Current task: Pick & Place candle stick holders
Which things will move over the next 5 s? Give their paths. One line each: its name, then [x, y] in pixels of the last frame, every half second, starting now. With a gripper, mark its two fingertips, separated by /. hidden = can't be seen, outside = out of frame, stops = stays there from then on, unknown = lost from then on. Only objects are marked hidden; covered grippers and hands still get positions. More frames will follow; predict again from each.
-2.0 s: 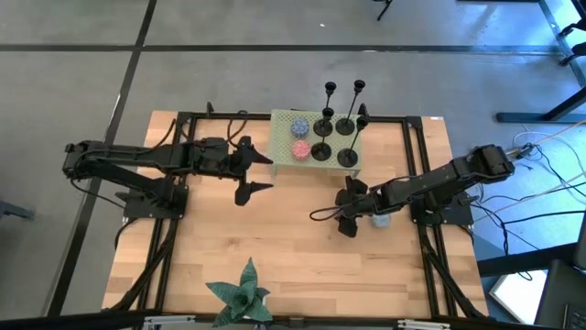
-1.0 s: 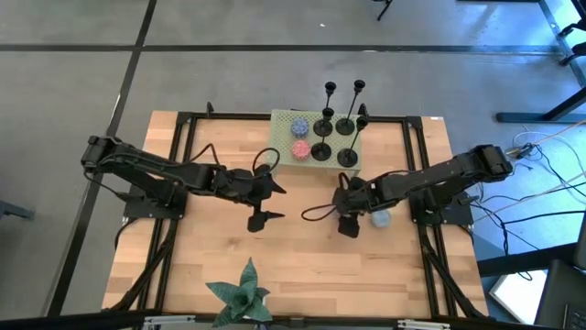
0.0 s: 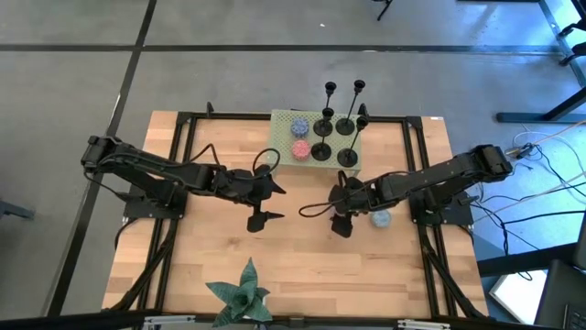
mauve candle tin: hidden hidden hidden [341, 215] [341, 215] [341, 215] [341, 215] [334, 213] [312, 208] [294, 193] [284, 182]
robot's left gripper: [286, 193]/[284, 215] [286, 193]/[284, 215] [286, 193]/[284, 215] [285, 194]/[283, 216] [285, 194]/[283, 215] [285, 194]/[284, 215] [285, 194]/[284, 216] [284, 201]/[287, 219] [280, 203]/[286, 219] [264, 182]/[269, 200] [258, 175]/[260, 197]
robot's right gripper: [331, 220]/[337, 204] [333, 226]/[337, 209] [333, 228]/[337, 208] [337, 228]/[343, 207] [341, 224]/[348, 204] [338, 222]/[345, 202] [339, 220]/[344, 205] [329, 220]/[335, 205] [309, 217]/[313, 200] [292, 202]/[299, 183] [278, 188]/[287, 170]

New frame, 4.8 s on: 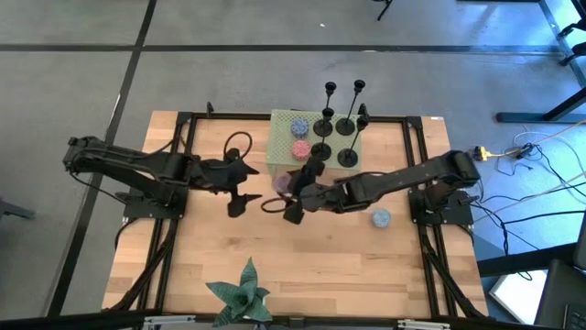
mauve candle tin: [284, 183] [285, 181] [281, 179] [279, 177] [279, 177] [279, 177] [279, 177] [277, 168] [272, 147] [270, 122] [277, 115]
robot's left gripper: [259, 173]/[262, 195] [264, 174]/[270, 192] [269, 168]/[276, 182] [276, 173]/[280, 182] [276, 171]/[280, 180] [276, 171]/[280, 180] [275, 171]/[279, 180] [275, 168]/[279, 177] [270, 145]/[275, 151] [263, 118]/[268, 120] [273, 114]/[278, 116]
robot's right gripper: [278, 192]/[287, 174] [280, 189]/[289, 170] [275, 188]/[284, 168] [275, 187]/[283, 167] [275, 188]/[283, 166] [275, 188]/[283, 166] [277, 188]/[283, 166] [278, 190]/[284, 168] [304, 198]/[311, 173] [328, 202]/[338, 181] [345, 195]/[356, 177]

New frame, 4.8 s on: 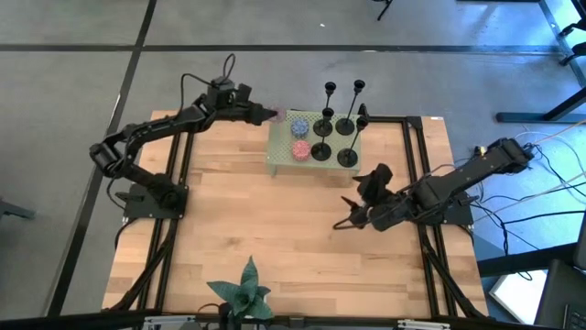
robot's left gripper: [274, 113]/[278, 114] [274, 116]/[278, 118] [276, 118]/[279, 120] [277, 118]/[280, 120] [275, 120]/[278, 123] [261, 118]/[264, 121] [264, 120]/[268, 123] [268, 119]/[272, 122] [269, 110]/[272, 112] [269, 120]/[272, 122] [271, 123]/[275, 124]

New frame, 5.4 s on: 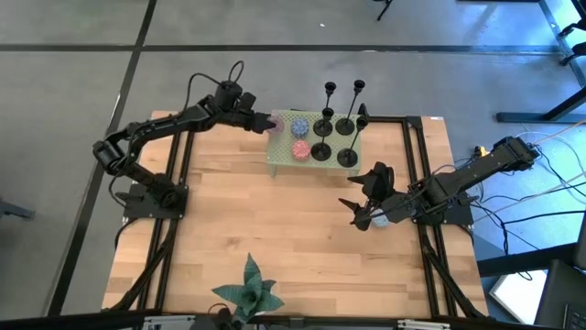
robot's left gripper: [271, 125]/[276, 126] [273, 125]/[278, 127] [273, 124]/[278, 126] [273, 124]/[279, 127] [272, 123]/[278, 126] [272, 123]/[278, 126] [272, 122]/[278, 124] [269, 117]/[275, 123] [252, 124]/[254, 128] [263, 140]/[263, 140] [271, 139]/[271, 139]

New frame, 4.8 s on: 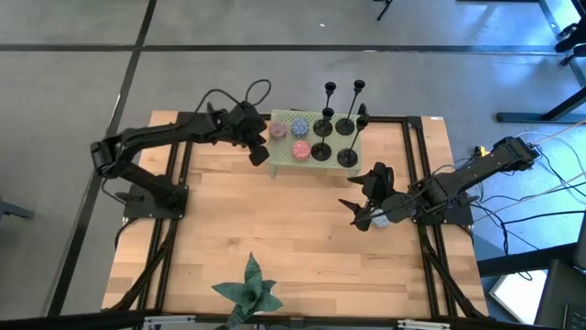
robot's left gripper: [265, 142]/[265, 142] [271, 136]/[271, 136] [267, 136]/[267, 136] [260, 154]/[260, 154] [260, 185]/[260, 185] [260, 191]/[260, 192] [260, 186]/[261, 190] [260, 183]/[260, 189] stops
robot's right gripper: [340, 199]/[348, 180] [340, 199]/[348, 179] [340, 199]/[348, 179] [339, 200]/[347, 180] [338, 207]/[344, 187] [334, 205]/[341, 186] [336, 220]/[341, 200] [344, 213]/[350, 194] [345, 215]/[350, 195] [348, 216]/[352, 197] [375, 218]/[384, 202]

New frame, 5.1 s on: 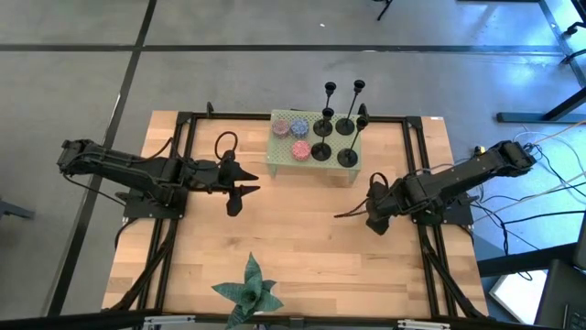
light blue candle tin: hidden [381, 217] hidden hidden hidden hidden hidden hidden hidden hidden [343, 205]
robot's right gripper: [375, 218]/[386, 202] [372, 220]/[386, 210] [375, 222]/[389, 212] [375, 224]/[389, 214] [371, 225]/[378, 218] [373, 225]/[385, 213] [371, 223]/[384, 207] [361, 214]/[373, 198] [362, 217]/[374, 200] [364, 214]/[373, 203] [353, 219]/[362, 207]

